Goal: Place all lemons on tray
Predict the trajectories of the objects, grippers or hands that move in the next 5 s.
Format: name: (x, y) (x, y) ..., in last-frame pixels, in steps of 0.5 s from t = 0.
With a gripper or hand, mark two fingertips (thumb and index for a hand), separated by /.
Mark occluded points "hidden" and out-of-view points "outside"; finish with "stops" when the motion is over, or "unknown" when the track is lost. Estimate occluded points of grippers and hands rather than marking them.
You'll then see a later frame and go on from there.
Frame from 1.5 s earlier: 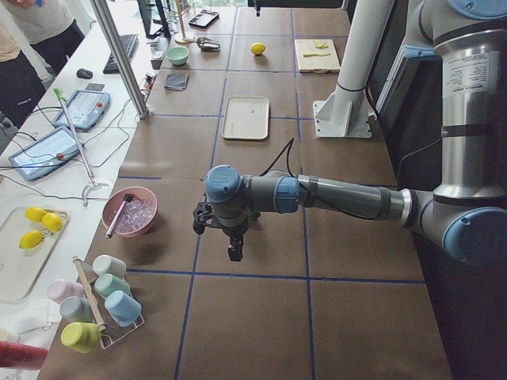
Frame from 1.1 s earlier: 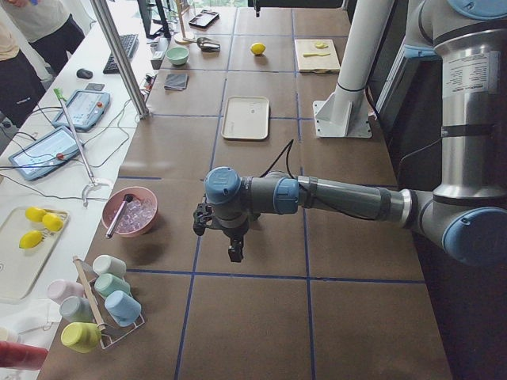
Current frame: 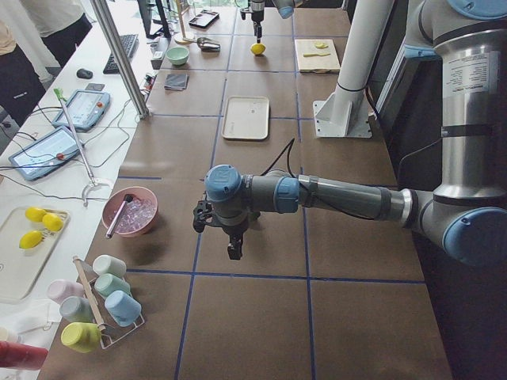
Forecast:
yellow lemon: (257, 48) (257, 48) (257, 48) (257, 48) (255, 54) (250, 70) (251, 89) (251, 99) stops
robot's left gripper: (239, 255)/(243, 228) (239, 255)/(243, 228) (240, 255)/(244, 228) (240, 255)/(244, 228) (240, 255)/(244, 228) (241, 255)/(245, 229) (241, 254)/(245, 228) (241, 253)/(246, 227) (243, 251)/(247, 226) (243, 241)/(247, 217) (248, 224)/(249, 203)
robot's right gripper: (258, 44)/(256, 38) (259, 49)/(256, 42) (260, 52)/(258, 45) (260, 54)/(258, 48) (256, 54)/(254, 49) (250, 76)/(251, 72) (249, 100)/(252, 95) (250, 106)/(254, 100) (250, 107)/(254, 99) (246, 91)/(251, 84) (245, 62)/(249, 57)

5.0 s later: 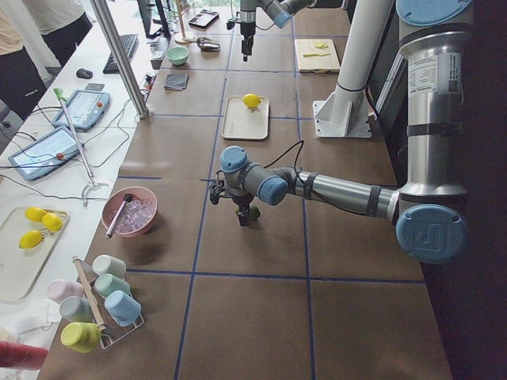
dark green lemon: (250, 213) (249, 213) (248, 212) (245, 191) (242, 147) (244, 129) (247, 120) stops
hand on the right: outside outside outside (108, 30)/(114, 32) (126, 35)/(133, 36) (131, 35)/(138, 36) (132, 35)/(139, 36) outside outside outside outside
robot's left gripper: (248, 222)/(250, 202) (250, 218)/(251, 199) (250, 221)/(252, 203) (248, 213)/(249, 200) (241, 158)/(240, 146) (249, 126)/(247, 116) (251, 126)/(250, 116) (253, 128)/(252, 117) (248, 125)/(246, 111) (244, 144)/(245, 128) (223, 205)/(233, 186)
robot's right gripper: (246, 61)/(250, 55) (247, 57)/(250, 51) (247, 57)/(250, 51) (247, 57)/(250, 51) (245, 48)/(248, 43) (246, 44)/(248, 38) (246, 44)/(248, 38) (246, 44)/(248, 38) (245, 42)/(247, 36) (246, 29)/(247, 22) (251, 10)/(250, 2)

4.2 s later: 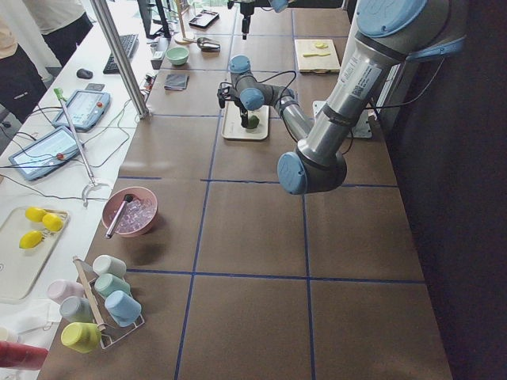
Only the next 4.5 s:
robot's left gripper: (246, 128)/(244, 112) (237, 167)/(242, 150) (214, 235)/(226, 214) (223, 270)/(233, 243) (232, 274)/(240, 246) (232, 271)/(239, 243) (233, 271)/(239, 243) (234, 270)/(240, 242) stops
robot's right gripper: (245, 39)/(247, 33) (249, 19)/(248, 12) (253, 7)/(251, 1) stops

